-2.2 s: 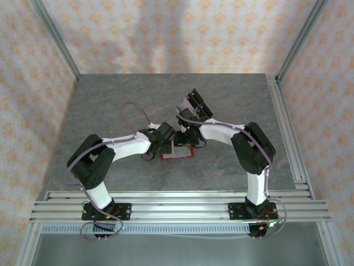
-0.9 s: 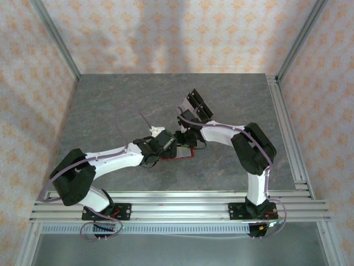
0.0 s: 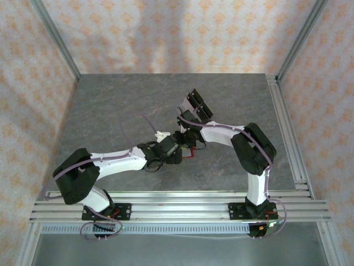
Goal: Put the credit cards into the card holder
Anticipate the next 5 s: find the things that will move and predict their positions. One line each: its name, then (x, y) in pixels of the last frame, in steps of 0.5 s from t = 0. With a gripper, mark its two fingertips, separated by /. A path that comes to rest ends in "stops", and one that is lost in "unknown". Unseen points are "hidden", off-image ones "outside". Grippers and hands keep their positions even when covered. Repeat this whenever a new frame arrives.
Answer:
robot's left gripper: (158, 153)/(177, 154) (160, 152)/(179, 154) (158, 152)/(177, 154) (158, 152)/(177, 154) (158, 152)/(177, 154) (158, 149)/(177, 151) (145, 146)/(166, 146) (138, 148)/(159, 146) (138, 147)/(158, 145) (141, 148)/(160, 146) (141, 147)/(161, 146)
robot's right gripper: (173, 145)/(180, 145) (173, 145)/(180, 145) (174, 144)/(181, 145) (178, 145)/(186, 146) (176, 145)/(183, 146) (173, 145)/(180, 147) (163, 141)/(171, 143) (158, 144)/(165, 146) (174, 100)/(182, 101) (185, 102)/(191, 100) (187, 104)/(191, 102)

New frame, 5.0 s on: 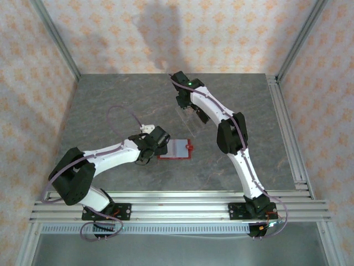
pale pink credit card: (188, 105) (188, 106) (186, 107) (186, 117) (185, 128) (182, 139) (180, 143) (179, 145) (178, 146) (176, 147) (175, 148)
robot's right gripper: (187, 104)/(191, 102) (188, 104)/(189, 104) (187, 103)/(187, 103) (184, 97)/(184, 97) (189, 120)/(189, 120) (186, 142)/(186, 142) (184, 143)/(184, 143) (183, 145)/(183, 145) (181, 144)/(181, 144) (182, 146)/(182, 146) (181, 148)/(181, 148)

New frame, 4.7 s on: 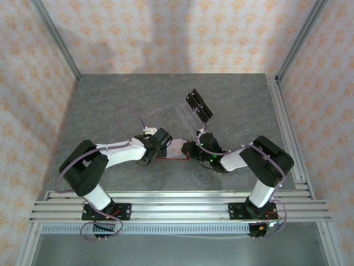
pale pink credit card: (176, 147) (174, 149) (172, 149) (169, 149) (166, 149) (166, 149) (166, 149) (165, 149) stops
robot's left gripper: (140, 149)/(159, 149) (140, 149)/(159, 149) (140, 149)/(159, 149) (140, 149)/(159, 149) (132, 147)/(152, 144) (130, 152)/(149, 151) (131, 153)/(150, 151) (132, 153)/(151, 151) (132, 153)/(151, 151) (128, 153)/(147, 152) (129, 153)/(148, 152)
robot's right gripper: (181, 147)/(181, 147) (180, 149)/(180, 149) (178, 149)/(178, 149) (173, 148)/(174, 149) (171, 143)/(176, 145) (175, 146)/(175, 146) (175, 149)/(175, 149) (172, 149)/(172, 149) (170, 148)/(170, 148) (171, 145)/(171, 145) (172, 149)/(172, 149)

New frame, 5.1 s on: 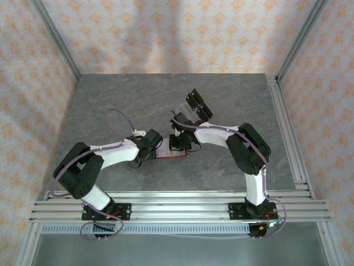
red card holder: (170, 148) (169, 148) (169, 147) (169, 147) (168, 147) (172, 148) (175, 148) (173, 148) (176, 148) (180, 147) (188, 147)
pale pink credit card: (163, 148) (162, 148) (161, 148) (161, 148) (161, 148) (165, 148) (168, 148) (165, 148) (169, 148) (173, 146) (182, 145)
robot's left gripper: (129, 153)/(148, 152) (129, 153)/(148, 152) (129, 153)/(148, 152) (126, 151)/(146, 149) (129, 150)/(148, 145) (135, 149)/(153, 143) (145, 146)/(162, 140) (153, 146)/(170, 142) (160, 145)/(177, 140) (165, 138)/(181, 134) (179, 139)/(195, 135)
robot's right gripper: (172, 149)/(172, 149) (170, 148)/(170, 148) (168, 149)/(168, 149) (172, 139)/(181, 139) (178, 142)/(186, 140) (185, 143)/(185, 143) (191, 143)/(191, 143) (185, 140)/(185, 140) (184, 140)/(184, 140) (184, 141)/(184, 141) (195, 143)/(195, 143)

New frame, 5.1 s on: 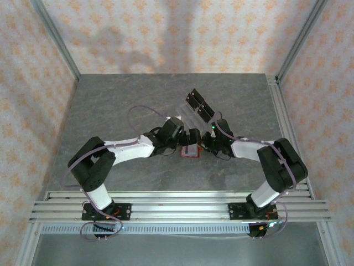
robot's left gripper: (182, 139)/(199, 135) (195, 138)/(211, 135) (196, 141)/(212, 136) (195, 134)/(213, 130) (164, 135)/(184, 135) (165, 145)/(184, 147) (169, 148)/(187, 151) stops
robot's right gripper: (199, 143)/(199, 143) (208, 141)/(208, 141) (212, 145)/(212, 145) (210, 144)/(210, 144) (208, 142)/(208, 142) (207, 142)/(207, 142) (206, 142)/(206, 142) (204, 143)/(204, 143) (201, 146)/(201, 146) stops

